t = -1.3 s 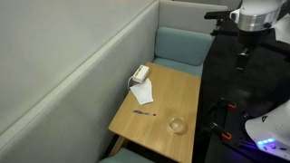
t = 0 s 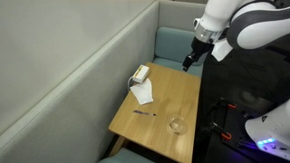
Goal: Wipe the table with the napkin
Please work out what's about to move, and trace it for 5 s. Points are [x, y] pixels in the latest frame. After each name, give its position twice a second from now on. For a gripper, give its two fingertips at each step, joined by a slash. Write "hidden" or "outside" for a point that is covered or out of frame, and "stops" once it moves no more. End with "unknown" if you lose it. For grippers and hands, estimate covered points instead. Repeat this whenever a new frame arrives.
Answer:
white napkin: [143, 92] [143, 92] [143, 92] [143, 92] [143, 92] [143, 92] [143, 92] [143, 92] [151, 90] [165, 82] [175, 78]
gripper: [194, 61]/[184, 70] [186, 60]/[176, 67] [165, 68]/[155, 72] [155, 80]/[144, 83] [151, 87]/[140, 91] [151, 89]/[140, 94] [148, 92]/[143, 94] [145, 93]/[145, 93] [152, 92]/[152, 92] [168, 84]/[168, 84] [179, 78]/[179, 78]

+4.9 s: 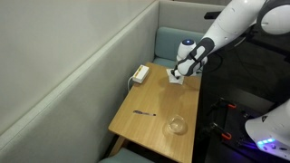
white napkin: [176, 76] [172, 84] [166, 100] [170, 94] [175, 83] [179, 76] [173, 83] [161, 92] [150, 95] [147, 95] [145, 95]
gripper: [177, 78]/[177, 78] [174, 85]/[174, 86] [169, 99]/[169, 99] [174, 94]/[174, 94] [178, 85]/[177, 85] [183, 75]/[183, 75] [175, 82]/[175, 82] [164, 97]/[164, 97] [150, 91]/[150, 91] [146, 94]/[146, 94] [147, 93]/[142, 94]

